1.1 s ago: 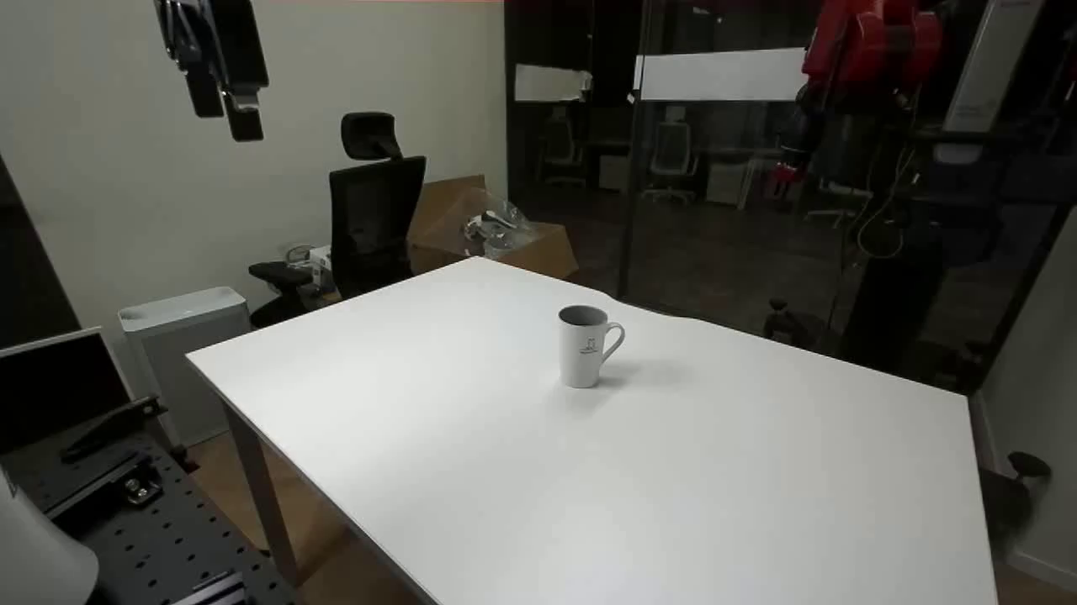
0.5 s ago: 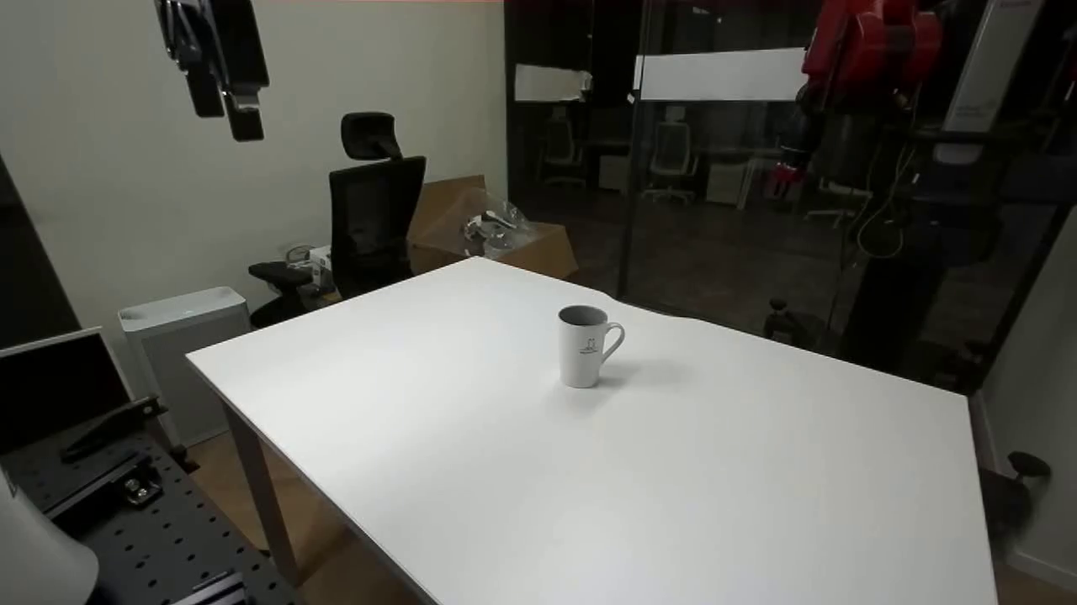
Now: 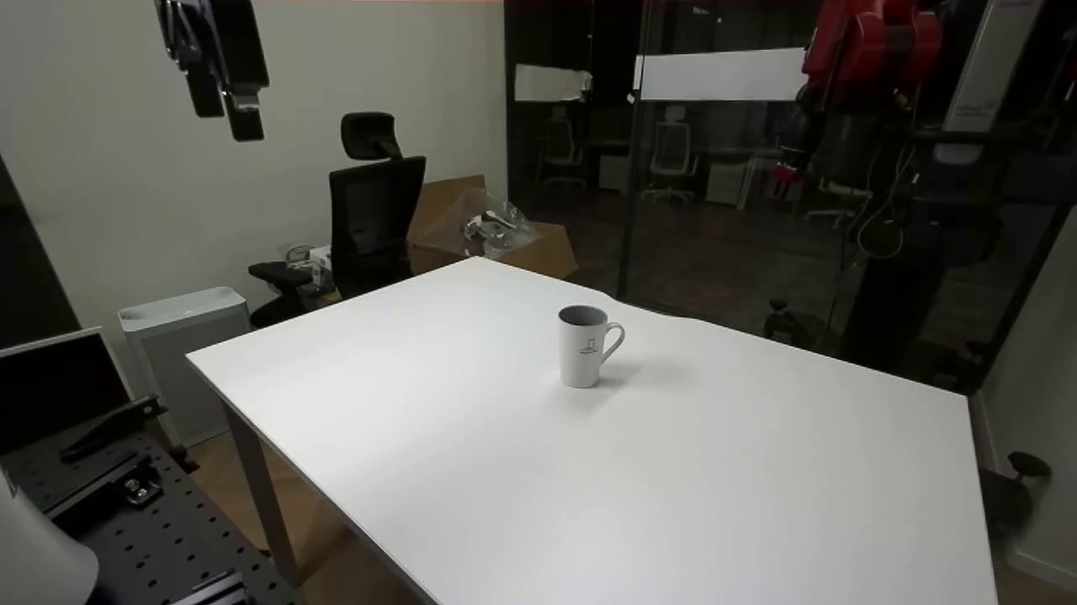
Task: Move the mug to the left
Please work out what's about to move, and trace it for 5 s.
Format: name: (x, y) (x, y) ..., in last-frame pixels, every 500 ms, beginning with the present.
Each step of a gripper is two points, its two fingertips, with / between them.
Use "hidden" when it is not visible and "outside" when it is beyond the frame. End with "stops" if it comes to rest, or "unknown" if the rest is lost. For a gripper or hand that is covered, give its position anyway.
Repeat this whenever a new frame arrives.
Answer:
gripper: (251, 138)/(215, 115) (383, 125)/(348, 105) (435, 171)/(404, 151) (457, 198)/(423, 176) (525, 236)/(475, 217) (547, 247)/(489, 236) (568, 256)/(513, 254) (564, 259)/(514, 250) (571, 273)/(523, 263) (586, 296)/(537, 287) (585, 305)/(536, 296)

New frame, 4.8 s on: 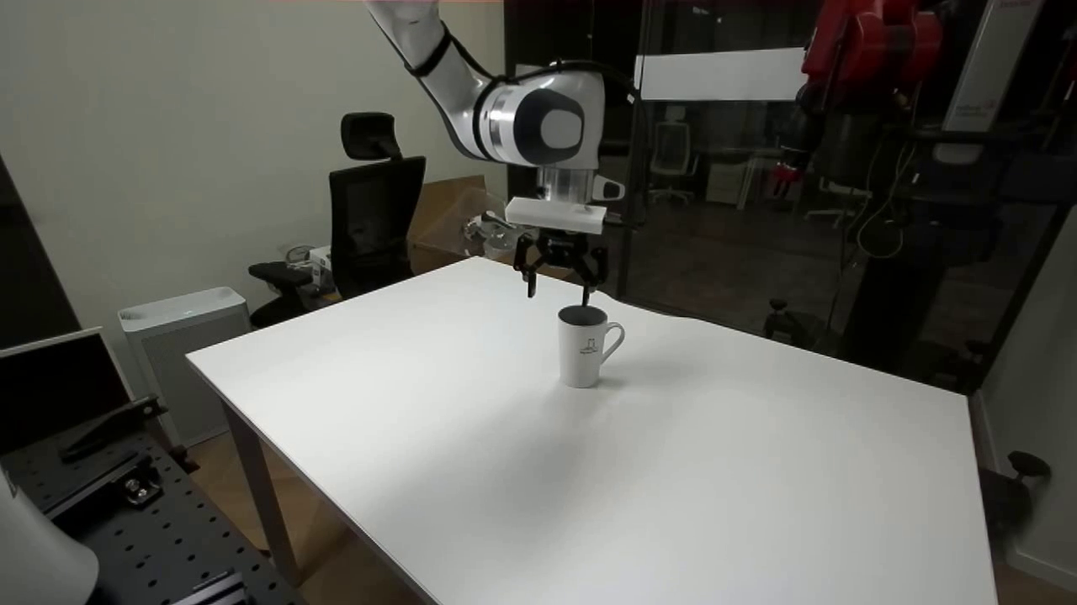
white mug: (586, 346) (586, 346) (586, 346) (586, 346) (586, 346) (588, 345) (587, 343) (567, 333) (540, 318) (530, 312) (528, 309)
gripper: (584, 304)/(535, 296) (578, 306)/(529, 300) (572, 309)/(524, 305) (578, 316)/(534, 312) (571, 326)/(551, 324) (568, 324)/(563, 323) (567, 322)/(562, 322) (548, 313)/(543, 313) (522, 299)/(518, 300) (511, 293)/(507, 293) (512, 289)/(507, 289)

